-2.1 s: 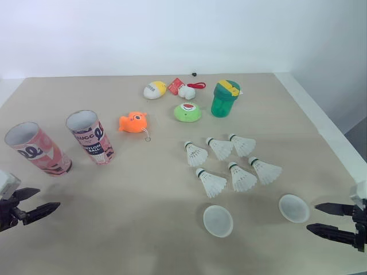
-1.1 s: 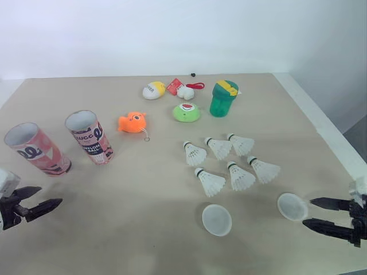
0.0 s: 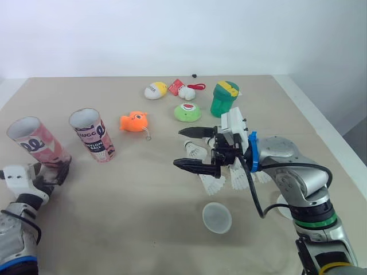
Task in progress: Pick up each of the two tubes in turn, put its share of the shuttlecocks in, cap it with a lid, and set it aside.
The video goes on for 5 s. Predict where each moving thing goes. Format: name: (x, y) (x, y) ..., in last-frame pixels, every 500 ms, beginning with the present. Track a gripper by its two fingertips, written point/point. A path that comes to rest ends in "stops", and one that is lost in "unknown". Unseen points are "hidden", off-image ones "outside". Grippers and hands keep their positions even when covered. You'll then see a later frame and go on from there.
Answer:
pink shuttlecock tube: (38, 144) (37, 141) (38, 140) (36, 141) (35, 150) (56, 168) (91, 177) (103, 181) (113, 183) (118, 184) (121, 182)
white shuttlecock: (212, 183) (212, 183) (212, 183) (212, 183) (212, 183) (212, 183) (210, 181) (207, 178) (198, 172) (170, 162) (146, 171)
left gripper: (41, 161)/(71, 158) (44, 152)/(71, 149) (45, 149)/(71, 147) (44, 150)/(69, 148) (40, 162)/(64, 166) (53, 183)/(69, 197) (79, 191)/(86, 208) (88, 190)/(94, 207) (97, 191)/(102, 208) (103, 194)/(108, 211) (106, 192)/(112, 208)
right gripper: (178, 132)/(173, 163) (175, 134)/(169, 164) (174, 135)/(169, 165) (175, 138)/(169, 167) (187, 156)/(180, 184) (208, 182)/(197, 209) (213, 188)/(199, 208) (209, 183)/(195, 193) (203, 177)/(189, 180) (183, 165)/(173, 171) (164, 169)/(155, 180)

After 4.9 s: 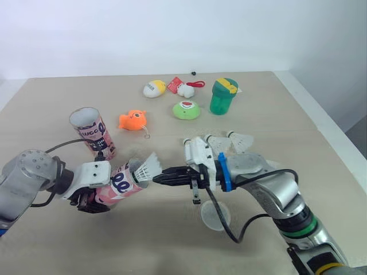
pink shuttlecock tube: (120, 182) (124, 179) (126, 179) (126, 179) (126, 179) (126, 178) (127, 178) stops
white shuttlecock: (195, 153) (195, 153) (193, 151) (188, 151) (174, 146) (152, 161) (139, 170) stops
left gripper: (106, 192)/(111, 209) (109, 188)/(115, 204) (111, 187)/(116, 203) (111, 187)/(116, 203) (111, 187)/(116, 203) (111, 186)/(117, 203) (113, 186)/(118, 203) stops
right gripper: (159, 171)/(152, 179) (181, 159)/(169, 180) (194, 148)/(174, 162) (186, 151)/(175, 153) (175, 150)/(165, 152) (156, 164)/(147, 171) (172, 155)/(162, 182) (227, 172)/(205, 190) (237, 175)/(213, 184) (240, 172)/(214, 173) (232, 171)/(215, 169)

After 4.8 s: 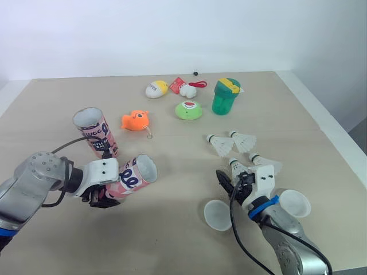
pink shuttlecock tube: (130, 178) (130, 178) (132, 177) (132, 177) (132, 176) (136, 173) (149, 164) (162, 156) (165, 156) (163, 157) (160, 155)
white shuttlecock: (240, 172) (226, 165) (181, 154) (152, 164) (144, 168) (145, 164) (156, 154) (166, 144) (165, 147) (162, 148) (159, 146)
translucent white round lid: (218, 215) (218, 215) (218, 215) (218, 215) (218, 215) (218, 215) (218, 215) (218, 215) (218, 215) (214, 211) (202, 181)
left gripper: (115, 187)/(121, 203) (115, 186)/(121, 203) (118, 185)/(123, 202) (118, 185)/(123, 202) (118, 185)/(123, 201) (125, 183)/(131, 199) (142, 178)/(150, 193) (160, 173)/(169, 188) (169, 166)/(181, 177) (166, 164)/(178, 176) (165, 163)/(177, 175)
right gripper: (238, 174)/(217, 170) (224, 167)/(213, 166) (183, 157)/(175, 162) (150, 155)/(149, 176) (141, 158)/(143, 173) (150, 159)/(152, 169) (177, 155)/(179, 169) (204, 151)/(206, 170) (208, 185)/(210, 216) (205, 198)/(207, 210) (198, 166)/(196, 170)

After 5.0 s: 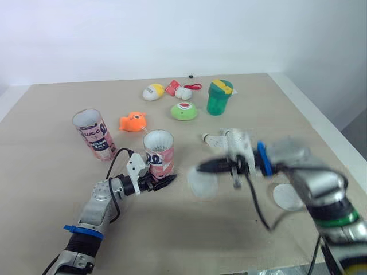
translucent white round lid: (202, 181) (186, 165) (170, 148) (159, 139) (158, 140) (161, 138) (162, 139) stops
right gripper: (198, 166)/(196, 170) (182, 150)/(180, 154) (165, 134)/(164, 139) (154, 126)/(153, 131) (152, 129)/(151, 134) (155, 124)/(154, 129) (156, 126)/(155, 131) (154, 128)/(154, 133) (154, 128)/(154, 133) (153, 131)/(153, 135) (153, 132)/(153, 136)

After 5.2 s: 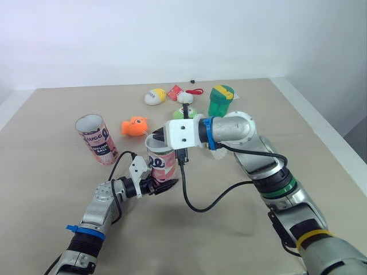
translucent white round lid: (161, 142) (161, 142) (160, 134) (159, 127) (165, 135) (167, 140) stops
right gripper: (153, 132)/(153, 136) (152, 132)/(153, 136) (150, 123)/(150, 128) (148, 114)/(148, 119) (154, 122)/(155, 127) (156, 128)/(157, 132) (159, 127)/(160, 133) (158, 129)/(159, 134) (156, 127)/(157, 135) (150, 114)/(154, 135) (144, 101)/(150, 136)

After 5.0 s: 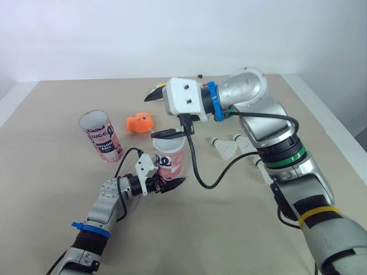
pink shuttlecock tube: (169, 158) (169, 158) (169, 158) (169, 158) (169, 158) (167, 159) (168, 160) (170, 160) (166, 161) (162, 161) (159, 161)
translucent white round lid: (169, 141) (169, 141) (169, 141) (169, 141) (167, 142) (166, 144) (167, 146) (170, 148) (164, 148) (158, 149) (153, 149)
left gripper: (174, 166)/(186, 178) (174, 166)/(186, 178) (174, 166)/(186, 178) (174, 166)/(186, 177) (173, 166)/(185, 178) (172, 168)/(184, 179) (172, 168)/(184, 180) (173, 168)/(186, 183) (166, 171)/(178, 190) (160, 174)/(169, 196) (154, 176)/(163, 202)
right gripper: (144, 101)/(150, 136) (163, 122)/(165, 131) (164, 133)/(165, 137) (160, 140)/(162, 144) (158, 142)/(160, 146) (158, 145)/(159, 148) (158, 136)/(160, 145) (163, 101)/(168, 135) (166, 124)/(165, 153) (169, 146)/(162, 170) (171, 164)/(159, 184)

